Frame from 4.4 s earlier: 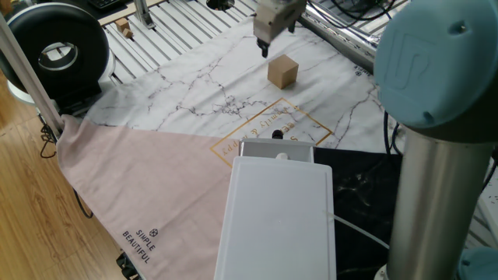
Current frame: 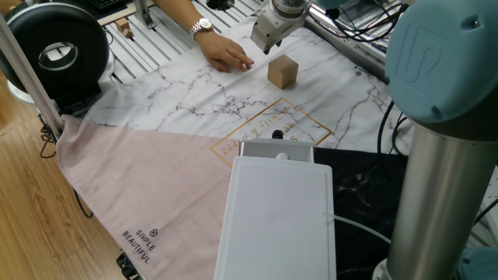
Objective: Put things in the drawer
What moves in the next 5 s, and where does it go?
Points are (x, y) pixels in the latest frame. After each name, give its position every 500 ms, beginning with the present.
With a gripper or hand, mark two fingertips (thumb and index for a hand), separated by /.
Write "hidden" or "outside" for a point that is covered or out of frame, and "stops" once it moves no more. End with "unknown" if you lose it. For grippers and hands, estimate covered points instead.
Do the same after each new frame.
human hand with wristwatch: (228, 71)/(253, 63) (227, 71)/(255, 61) (226, 71)/(257, 58) (226, 71)/(258, 59) (226, 70)/(258, 61) (226, 70)/(258, 61) (226, 70)/(255, 63) (226, 70)/(251, 67) (229, 70)/(252, 67) (232, 70)/(254, 67) (244, 73)/(259, 75)
gripper: (271, 46)/(273, 45) (271, 52)/(273, 51) (278, 56)/(280, 55) (276, 60)/(286, 52) (277, 66)/(292, 54) (277, 70)/(296, 54) (271, 68)/(293, 52) (272, 71)/(294, 57) (276, 70)/(288, 64) (284, 69)/(286, 68) (281, 69)/(283, 68)

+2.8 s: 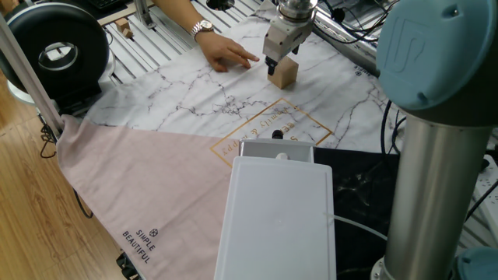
wooden cube: (282, 71) (282, 71) (282, 71) (282, 71) (282, 71) (282, 71) (282, 71) (282, 71) (283, 71) (284, 70) (285, 60)
human hand with wristwatch: (226, 70)/(259, 60) (226, 70)/(251, 67) (227, 70)/(251, 67) (231, 70)/(253, 68) (236, 71)/(256, 70) (247, 75)/(260, 78) (246, 75)/(261, 79) (245, 75)/(261, 80) (240, 73)/(257, 80) (227, 61)/(245, 68) (205, 40)/(226, 43)
gripper: (271, 70)/(295, 52) (272, 69)/(294, 55) (270, 73)/(293, 59) (282, 70)/(286, 67) (282, 69)/(284, 68) (281, 69)/(283, 68) (280, 69)/(282, 68) (280, 70)/(282, 69) (281, 70)/(283, 69) (284, 68)/(286, 67) (285, 61)/(286, 59)

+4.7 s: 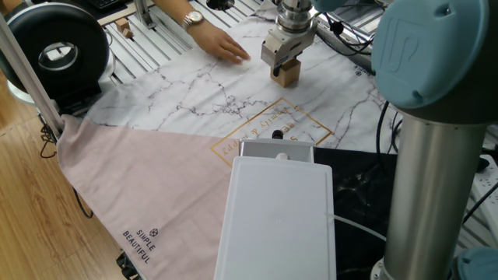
wooden cube: (286, 69) (284, 54) (289, 41) (293, 31) (289, 25) (287, 18) (283, 28) (274, 49) (270, 49) (266, 53) (266, 83)
human hand with wristwatch: (222, 57)/(241, 62) (195, 28)/(216, 30) outside outside outside outside outside outside outside outside outside
gripper: (284, 67)/(286, 66) (284, 56)/(286, 55) (287, 37)/(289, 36) (293, 30)/(295, 29) (284, 20)/(286, 19) (283, 9)/(285, 8) (285, 20)/(287, 18) (274, 43)/(276, 42) (269, 44)/(271, 43) (264, 45)/(266, 44) (265, 75)/(267, 73)

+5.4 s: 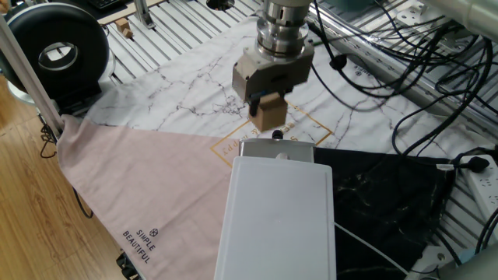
wooden cube: (268, 112) (270, 125) (273, 132) (274, 137) (272, 142) (271, 145) (271, 146) (271, 148) (270, 149) (269, 163) (268, 167)
gripper: (267, 108)/(269, 107) (269, 123)/(273, 122) (274, 132)/(277, 131) (274, 136)/(277, 135) (272, 142)/(275, 142) (270, 146)/(273, 145) (271, 148)/(274, 148) (267, 151)/(277, 149) (261, 153)/(280, 148) (258, 155)/(287, 147) (258, 151)/(287, 143)

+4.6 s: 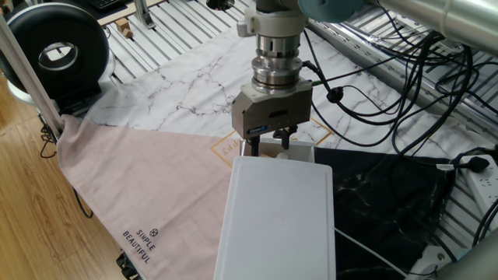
gripper: (258, 155)/(287, 147) (257, 150)/(286, 142) (256, 115)/(274, 108) (270, 84)/(272, 82) (274, 91)/(275, 89) (273, 109)/(274, 107) (275, 116)/(276, 114) (283, 116)/(284, 114) (282, 118)/(282, 116) (277, 120)/(278, 118) (276, 121)/(277, 119)

